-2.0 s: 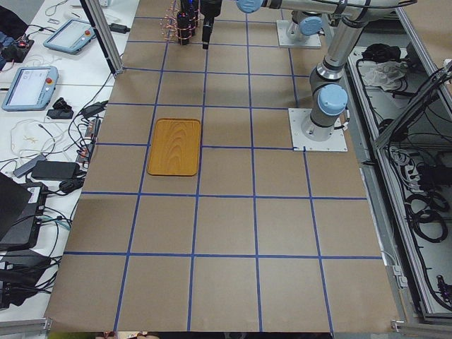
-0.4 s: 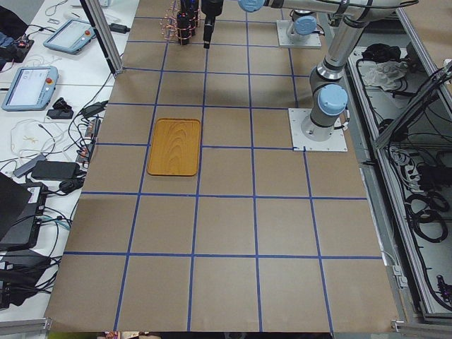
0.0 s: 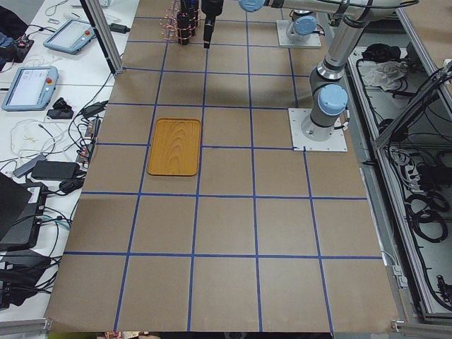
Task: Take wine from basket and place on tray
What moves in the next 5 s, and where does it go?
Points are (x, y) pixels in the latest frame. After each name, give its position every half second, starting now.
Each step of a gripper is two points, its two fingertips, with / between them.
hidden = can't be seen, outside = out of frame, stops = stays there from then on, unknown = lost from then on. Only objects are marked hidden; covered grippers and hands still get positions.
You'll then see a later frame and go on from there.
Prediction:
dark wine bottle: (188, 18) (188, 18) (188, 18) (188, 15) (187, 8) (188, 5) (199, 17) (209, 30) (216, 42) (216, 54) (217, 65)
left gripper: outside outside outside outside outside outside outside outside (215, 21)/(215, 18) (216, 34)/(216, 30) (217, 45)/(217, 41)

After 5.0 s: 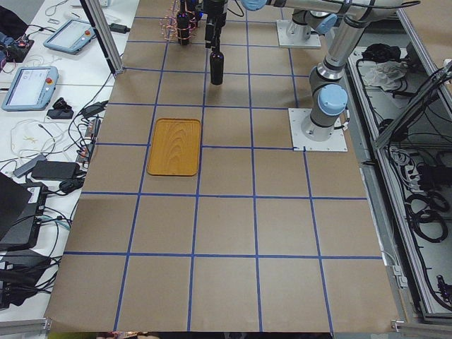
dark wine bottle: (217, 65) (217, 65) (217, 65) (217, 65) (217, 65) (217, 65) (217, 65) (212, 64) (207, 65) (196, 85) (185, 105)
right gripper: (208, 48)/(208, 44) (209, 47)/(209, 43) (209, 46)/(209, 42) (209, 45)/(210, 41) (213, 44)/(213, 39) (216, 45)/(216, 41) (217, 47)/(217, 43) (213, 46)/(213, 43) (209, 48)/(209, 44) (198, 69)/(198, 65) (186, 90)/(186, 86)

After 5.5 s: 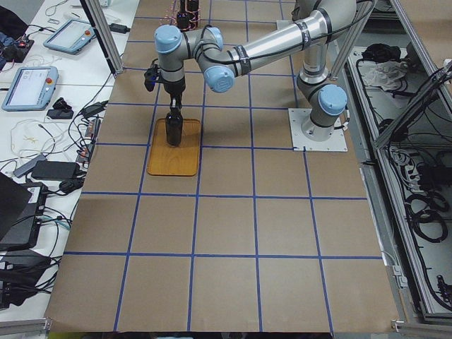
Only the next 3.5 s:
right gripper: (174, 112)/(174, 108) (173, 114)/(174, 108) (176, 108)/(177, 101) (189, 86)/(190, 79) (202, 63)/(202, 57) (211, 44)/(212, 39) (208, 42)/(209, 37) (206, 41)/(207, 36)

